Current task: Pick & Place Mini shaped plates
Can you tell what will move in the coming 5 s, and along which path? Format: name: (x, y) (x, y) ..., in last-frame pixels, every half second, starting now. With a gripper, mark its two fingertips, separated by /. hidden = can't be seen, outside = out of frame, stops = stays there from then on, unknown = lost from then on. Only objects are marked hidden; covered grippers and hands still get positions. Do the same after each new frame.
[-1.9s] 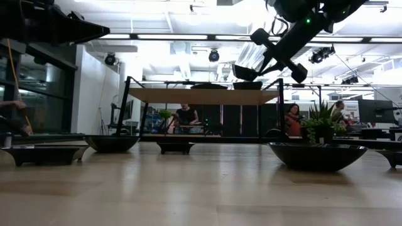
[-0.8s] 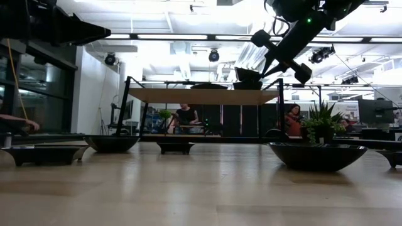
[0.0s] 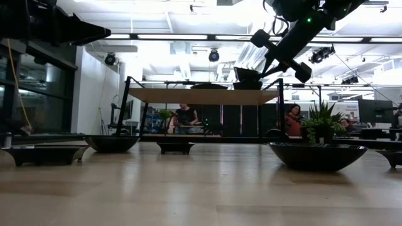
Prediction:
black square mini dish: (247, 75) (247, 85) stops
black oval mini bowl: (111, 144) (111, 144) (111, 144) (111, 144) (111, 144) (111, 144) (111, 144) (111, 144) (111, 144) (114, 141) (123, 127)
robot's left gripper: (109, 31)/(104, 29) (109, 31)/(104, 30) (109, 35)/(103, 33) (108, 45)/(102, 44) (105, 77)/(102, 75) (105, 98)/(103, 95) (108, 107)/(97, 112) (99, 127)/(82, 137) (99, 136)/(83, 147) (94, 139)/(89, 142) (101, 132)/(101, 132)
robot's right gripper: (261, 77)/(261, 78) (255, 72)/(261, 77) (255, 56)/(261, 62) (266, 41)/(271, 47) (274, 25)/(278, 31) (278, 28)/(285, 30) (275, 39)/(282, 39) (275, 38)/(281, 36) (274, 37)/(281, 36) (272, 39)/(279, 38) (272, 41)/(279, 39)

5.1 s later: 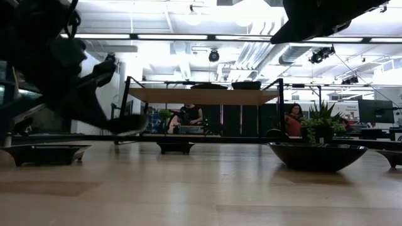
black oval mini bowl: (125, 124) (156, 72) (173, 37) (182, 38) (192, 60) (204, 60) (206, 66) (208, 74) (210, 80) (210, 82) (209, 87)
robot's left gripper: (107, 125)/(107, 126) (140, 71)/(140, 71) (168, 25)/(168, 25) (177, 41)/(177, 41) (191, 57)/(191, 57) (201, 57)/(201, 57) (204, 68)/(204, 68) (207, 76)/(207, 76) stops
robot's right gripper: (272, 41)/(279, 39) (272, 41)/(279, 39) (272, 41)/(279, 39) (273, 39)/(280, 38) (288, 42)/(293, 42) (312, 42)/(313, 45) (315, 13)/(311, 21) (313, 22)/(310, 30) (313, 23)/(310, 31) (314, 30)/(311, 38) (315, 30)/(311, 37)

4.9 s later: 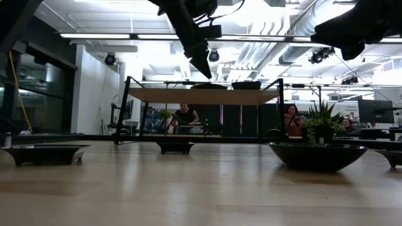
robot's left gripper: (209, 78)/(209, 79) (200, 70)/(200, 71) (172, 48)/(170, 48) (138, 62)/(135, 62) (64, 85)/(59, 84) outside outside outside outside outside outside
robot's right gripper: (314, 30)/(311, 38) (315, 31)/(311, 39) (315, 34)/(311, 41) (316, 37)/(312, 44) (316, 37)/(312, 44) (316, 37)/(312, 45) (316, 38)/(312, 46) (318, 41)/(314, 50) stops

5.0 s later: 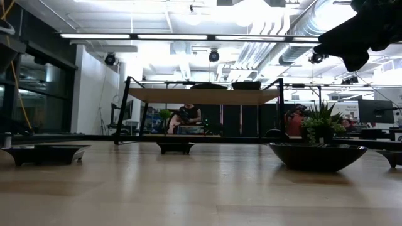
black oval mini bowl: hidden hidden hidden hidden hidden (55, 76) (107, 80) (173, 70) (195, 68) (200, 72) (201, 71)
robot's left gripper: outside outside outside outside outside (31, 68)/(31, 68) (93, 77)/(93, 77) (162, 69)/(162, 69) (184, 65)/(184, 65) (190, 76)/(190, 76) (192, 69)/(192, 69)
robot's right gripper: (318, 40)/(314, 49) (318, 40)/(314, 49) (318, 41)/(314, 50) (318, 42)/(314, 51) (318, 42)/(314, 51) (319, 46)/(315, 55) (318, 46)/(315, 55) (318, 47)/(315, 55) (319, 49)/(315, 57) (319, 51)/(316, 59) (318, 53)/(315, 60)

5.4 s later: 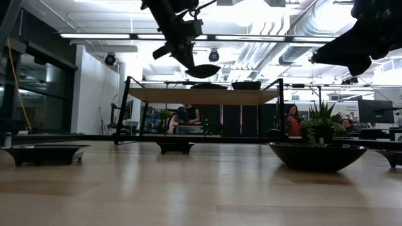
black oval mini bowl: (203, 71) (209, 71) (210, 71) (211, 72) (210, 74) (209, 75) (209, 80) (209, 86) stops
robot's left gripper: (193, 71)/(193, 71) (198, 71)/(198, 71) (201, 71)/(201, 71) (202, 71)/(202, 71) (201, 75)/(201, 75) (200, 76)/(199, 76) (200, 76)/(199, 76) (201, 75)/(200, 76) (181, 63)/(180, 63) (182, 53)/(179, 53) (201, 60)/(198, 62)

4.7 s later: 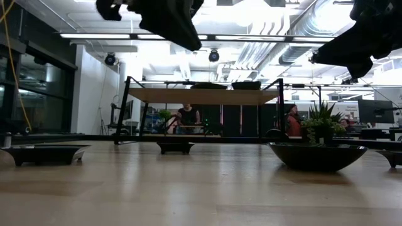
black oval mini bowl: (317, 156) (317, 156) (317, 156) (317, 156) (317, 156) (317, 156) (317, 156) (317, 156) (313, 150) (303, 132) (272, 98)
robot's left gripper: (199, 49)/(196, 50) (212, 70)/(208, 73) (234, 93)/(228, 100) (275, 91)/(259, 117) (271, 110)/(251, 133) (283, 128)/(262, 150) (284, 126)/(263, 148) (288, 136)/(269, 157) (278, 148)/(276, 150) (270, 139)/(270, 140) (255, 91)/(255, 91)
robot's right gripper: (318, 52)/(315, 60) (318, 52)/(315, 60) (318, 53)/(315, 61) (318, 57)/(316, 65) (319, 58)/(316, 65) (319, 58)/(316, 66) (345, 52)/(334, 63) (339, 61)/(329, 70) (338, 62)/(329, 71) (338, 61)/(328, 70) (334, 56)/(326, 65)

